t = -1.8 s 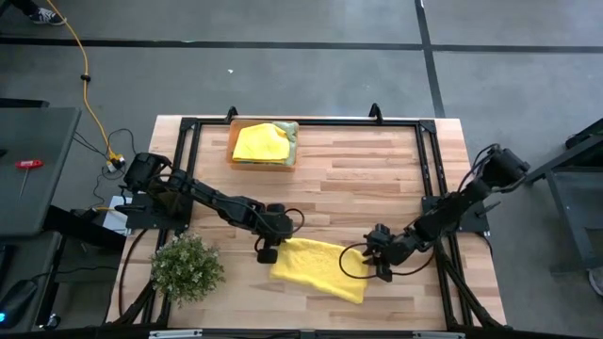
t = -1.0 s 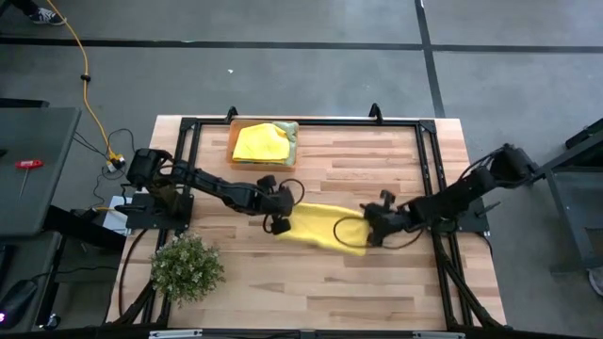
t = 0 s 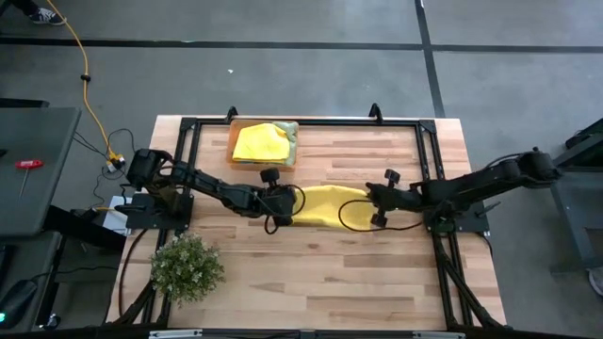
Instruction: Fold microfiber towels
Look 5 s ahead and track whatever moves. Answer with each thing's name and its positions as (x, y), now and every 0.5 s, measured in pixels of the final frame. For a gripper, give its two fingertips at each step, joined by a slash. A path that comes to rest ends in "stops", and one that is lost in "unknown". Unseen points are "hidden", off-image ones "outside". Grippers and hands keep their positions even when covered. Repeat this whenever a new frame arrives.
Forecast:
yellow microfiber towel: (330, 207) (329, 213) (330, 222) (331, 224) (331, 225) (332, 226) (333, 227) (332, 224) (329, 219) (326, 213) (325, 214)
robot's left gripper: (289, 191)/(289, 191) (288, 197)/(288, 197) (288, 214)/(288, 214) (288, 220)/(288, 220) (288, 221)/(288, 224) (276, 213)/(274, 226) (302, 205)/(302, 217) (299, 214)/(299, 215) (292, 218)/(293, 218) (291, 213)/(293, 218) (290, 208)/(293, 218)
robot's right gripper: (366, 196)/(366, 196) (369, 212)/(369, 212) (373, 226)/(373, 226) (372, 238)/(372, 238) (372, 240)/(373, 236) (382, 235)/(384, 224) (385, 239)/(388, 230) (382, 240)/(386, 231) (376, 223)/(383, 217) (365, 212)/(375, 205) (355, 213)/(366, 208)

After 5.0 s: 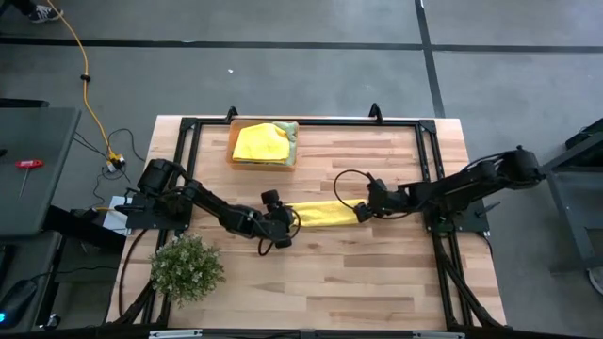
yellow microfiber towel: (325, 214) (326, 214) (351, 213) (344, 212) (337, 212) stops
robot's left gripper: (290, 208)/(293, 218) (295, 210)/(297, 221) (295, 198)/(298, 209) (307, 215)/(307, 217) (313, 216)/(313, 216) (313, 216)/(313, 216) (313, 216)/(313, 216) (313, 215)/(313, 215) (299, 205)/(299, 205) (297, 209)/(297, 209) (279, 232)/(279, 232)
robot's right gripper: (355, 213)/(366, 208) (358, 211)/(364, 208) (385, 207)/(385, 207) (387, 201)/(387, 201) (360, 206)/(360, 205) (338, 209)/(338, 209) (328, 209)/(329, 209) (320, 209)/(327, 203) (348, 203)/(357, 192) (352, 206)/(361, 201) (346, 207)/(355, 203)

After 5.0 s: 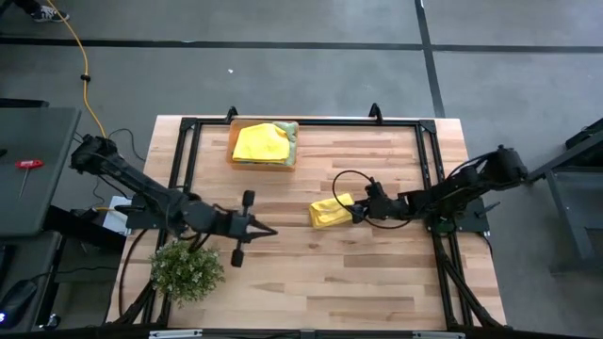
yellow microfiber towel: (333, 211) (327, 214) (320, 208) (297, 183) (280, 168) (282, 157) (283, 146) (284, 141) stops
robot's left gripper: (279, 232)/(279, 232) (271, 224)/(271, 224) (235, 201)/(235, 201) stops
robot's right gripper: (346, 207)/(355, 203) (335, 209)/(343, 205) (334, 201)/(334, 200) (299, 178)/(299, 178) (278, 148)/(278, 148) (288, 133)/(288, 133) (285, 134)/(285, 134) (280, 130)/(280, 119) (287, 144)/(287, 134) (281, 152)/(281, 152) (277, 140)/(277, 140)

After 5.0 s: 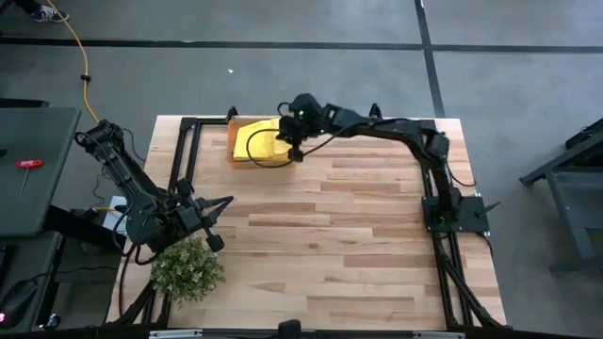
robot's left gripper: (234, 198)/(234, 198) (250, 210)/(250, 210) (260, 178)/(260, 178) (242, 181)/(242, 181) (239, 186)/(239, 186) (241, 195)/(241, 195) (241, 197)/(241, 197) (242, 194)/(242, 194) (242, 191)/(242, 191) (238, 194)/(238, 194) (238, 199)/(238, 199)
robot's right gripper: (277, 140)/(277, 140) (322, 155)/(322, 155) (352, 178)/(352, 178) (379, 173)/(379, 173) (392, 175)/(392, 175) (382, 185)/(382, 185) (378, 193)/(378, 193) stops

